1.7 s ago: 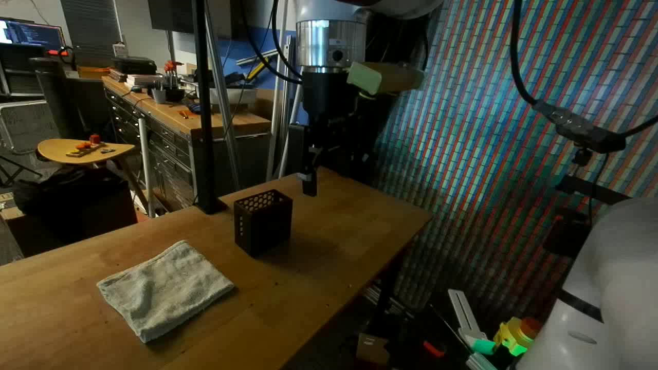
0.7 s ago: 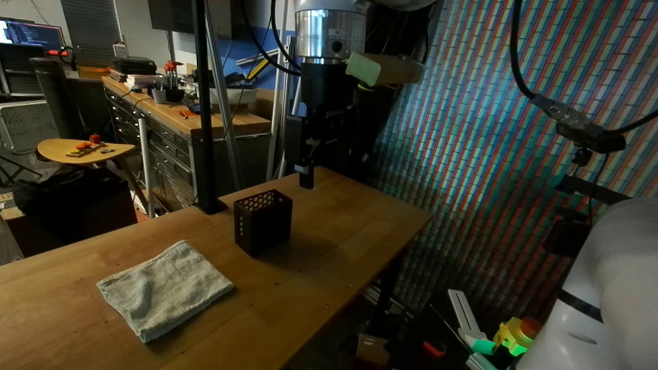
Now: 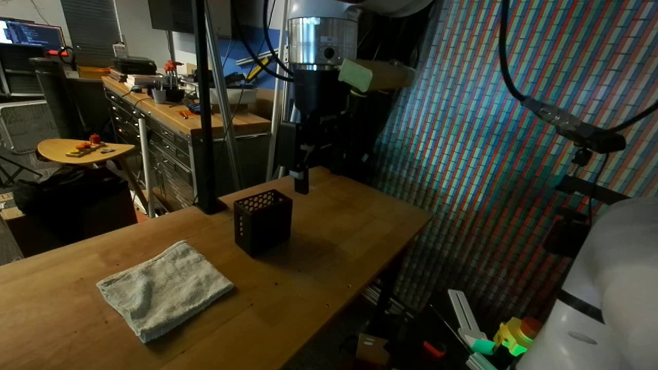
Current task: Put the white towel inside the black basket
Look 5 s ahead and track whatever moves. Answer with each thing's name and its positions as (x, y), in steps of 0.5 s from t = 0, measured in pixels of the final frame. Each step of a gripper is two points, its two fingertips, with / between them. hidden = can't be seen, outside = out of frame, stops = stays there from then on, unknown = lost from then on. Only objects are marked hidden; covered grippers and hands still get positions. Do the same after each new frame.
white towel: (164, 290) (164, 290) (164, 290) (164, 290) (164, 290) (163, 292) (162, 294) (164, 293) (171, 284) (178, 275) (195, 256)
gripper: (336, 173)/(305, 190) (282, 162)/(248, 180) (238, 145)/(210, 166) (190, 154)/(162, 175) (175, 188)/(150, 209) (168, 228)/(146, 250) (173, 256)/(156, 281) (167, 276)/(153, 301) (167, 280)/(157, 297) (173, 266)/(171, 269) (192, 233)/(189, 236)

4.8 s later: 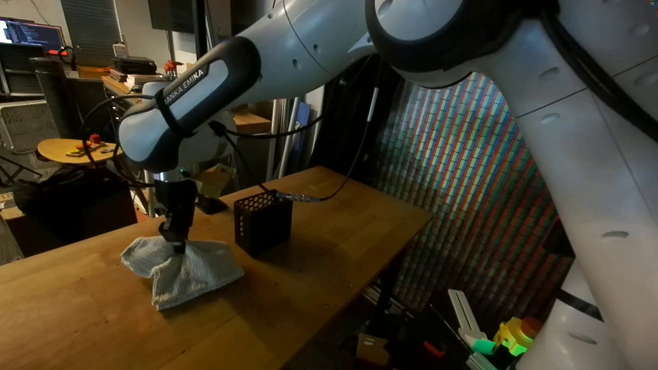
white towel: (182, 269) (214, 236) (246, 202) (260, 195) (261, 205) (262, 213) (260, 212) stops
gripper: (184, 247)/(182, 251) (211, 202)/(208, 205) (254, 168)/(250, 170) (270, 174)/(266, 176) (271, 187)/(267, 190) (275, 201)/(270, 204) (273, 202)/(269, 204) (265, 205)/(261, 208) (260, 218)/(256, 220) (263, 218)/(259, 220) (267, 194)/(253, 202)

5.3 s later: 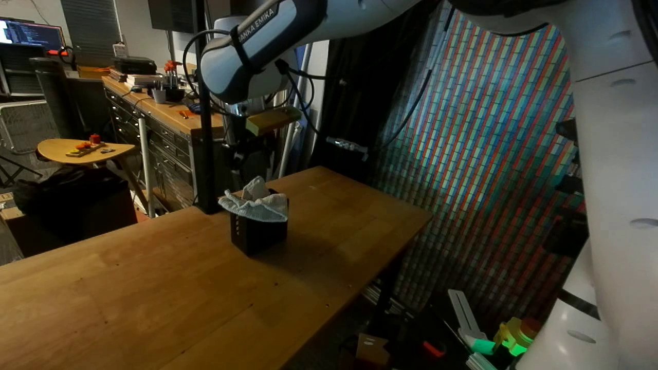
gripper: (267, 168)/(244, 180) (261, 167)/(239, 179) (257, 178)/(250, 182) (259, 182)/(258, 183) (256, 194)/(256, 195) (265, 215)/(265, 215) (270, 227)/(269, 227) (272, 222)/(271, 222) (263, 178)/(263, 178) (266, 169)/(265, 169) (274, 190)/(274, 190)

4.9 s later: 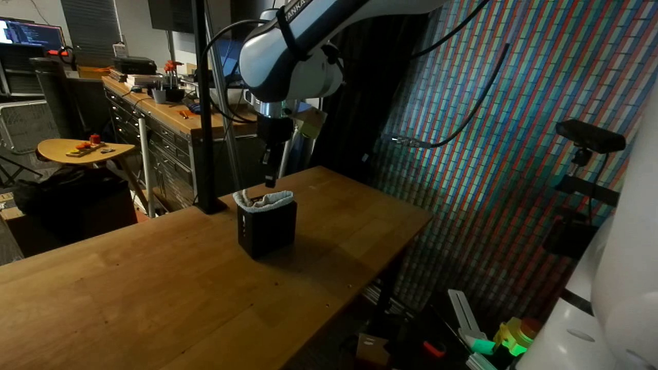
gripper: (271, 185)/(271, 185) (278, 196)/(278, 197) (281, 198)/(281, 204) (286, 187)/(287, 203) (295, 184)/(299, 200) (287, 183)/(293, 200) (284, 192)/(288, 205) (283, 202)/(284, 204) (266, 196)/(266, 197) stops

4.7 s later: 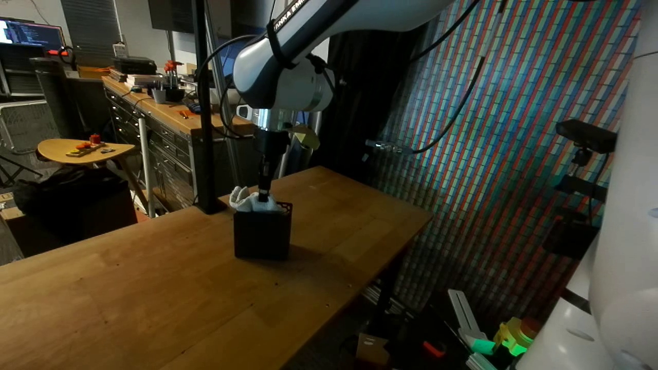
white towel: (258, 211) (259, 212) (260, 212) (259, 213) (259, 213) (260, 214) (259, 213) (258, 211) (258, 214) (259, 220) (259, 224)
gripper: (264, 200)/(264, 201) (266, 200)/(266, 201) (270, 205)/(270, 206) (270, 208)/(269, 209) (273, 211)/(272, 212) (273, 210)/(272, 211) (273, 207)/(271, 208) (264, 198)/(262, 199) (268, 206)/(266, 207) (269, 215)/(267, 215) (268, 221)/(267, 221)

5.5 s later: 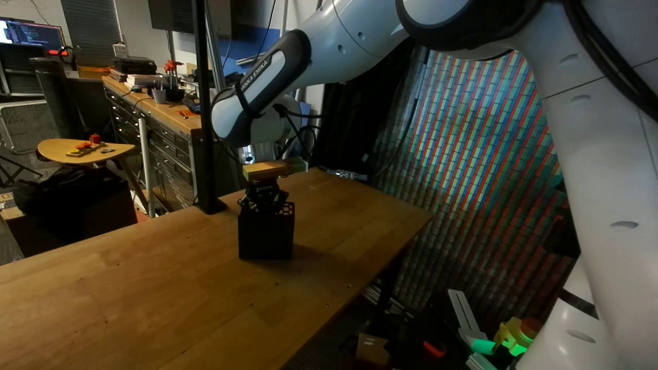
gripper: (271, 229)/(269, 229) (271, 229)/(269, 230) (277, 221)/(266, 224) (282, 197)/(259, 206) (270, 197)/(264, 200) (266, 194)/(265, 194) (256, 196)/(256, 196) (252, 208)/(252, 208) (253, 213)/(253, 213) (256, 216)/(256, 216) (260, 216)/(260, 216)

